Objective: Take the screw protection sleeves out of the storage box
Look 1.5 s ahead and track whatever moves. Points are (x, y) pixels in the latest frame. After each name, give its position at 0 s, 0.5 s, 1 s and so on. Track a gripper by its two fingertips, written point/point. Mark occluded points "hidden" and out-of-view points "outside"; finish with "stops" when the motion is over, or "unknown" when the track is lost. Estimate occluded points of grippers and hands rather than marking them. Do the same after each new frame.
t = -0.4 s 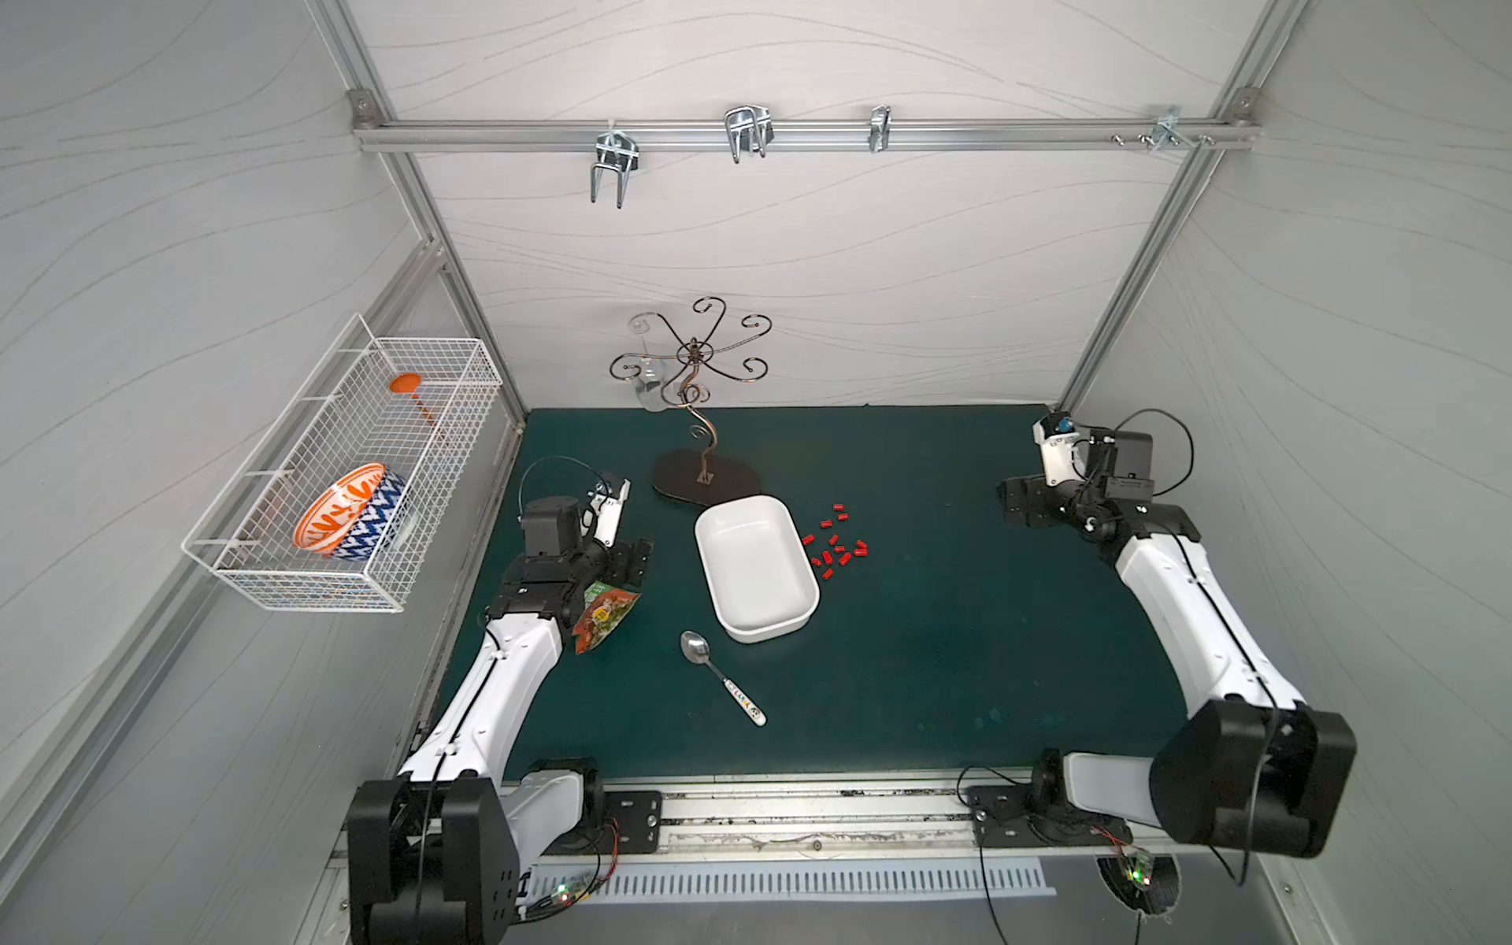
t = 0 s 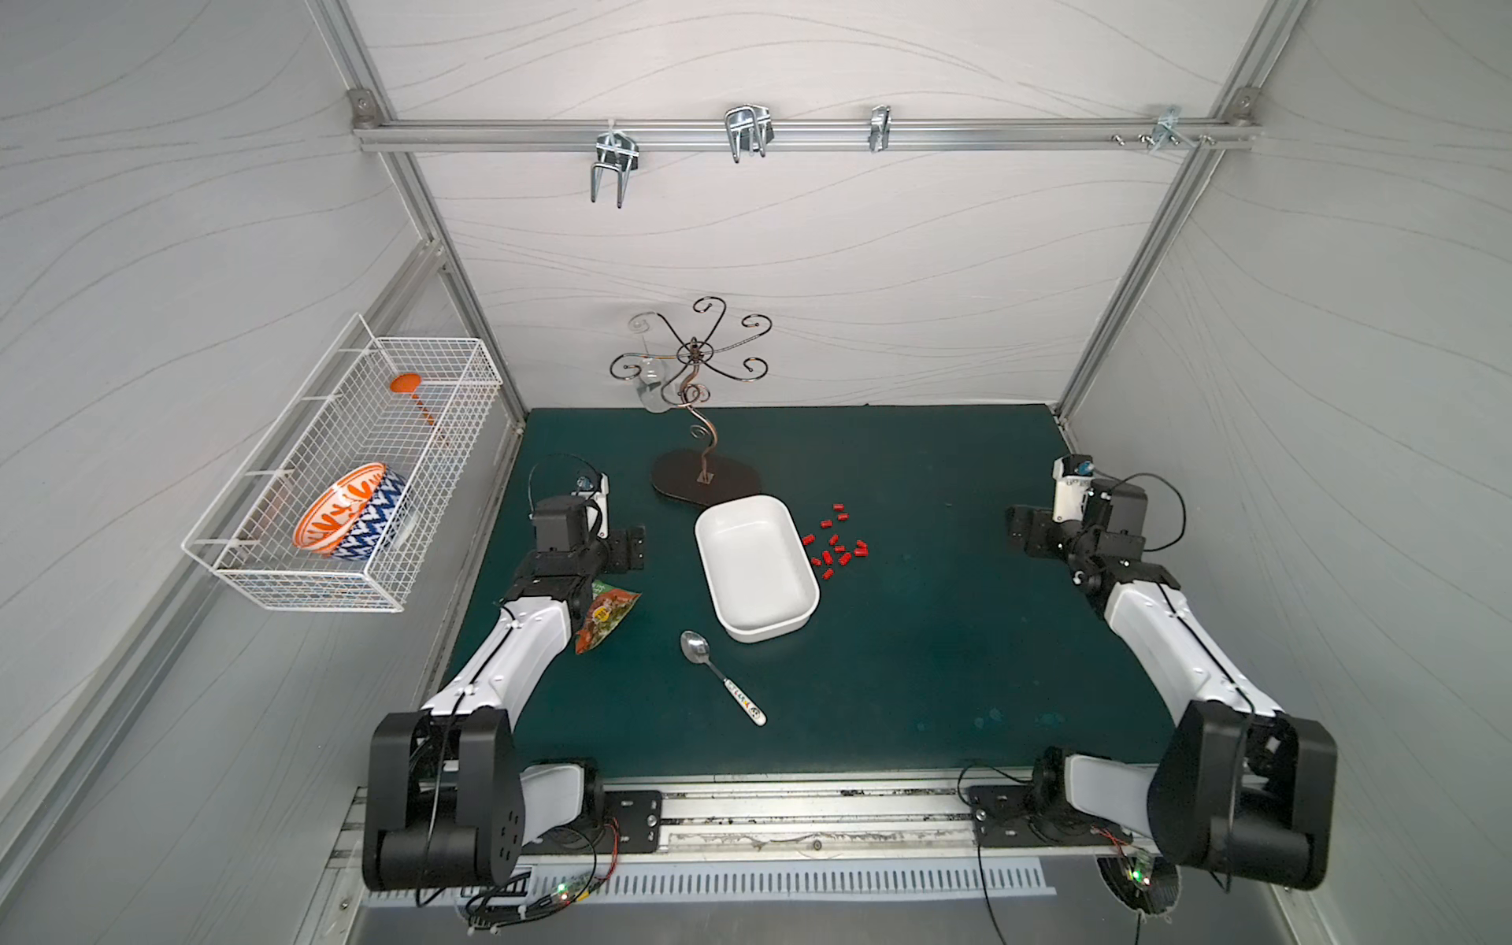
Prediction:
robot's left gripper: (586, 533)/(643, 533) (604, 568)/(656, 566) (595, 547)/(648, 543) (590, 548)/(644, 542)
robot's right gripper: (1008, 514)/(1066, 517) (944, 547)/(995, 541) (951, 533)/(1002, 529) (949, 533)/(998, 529)

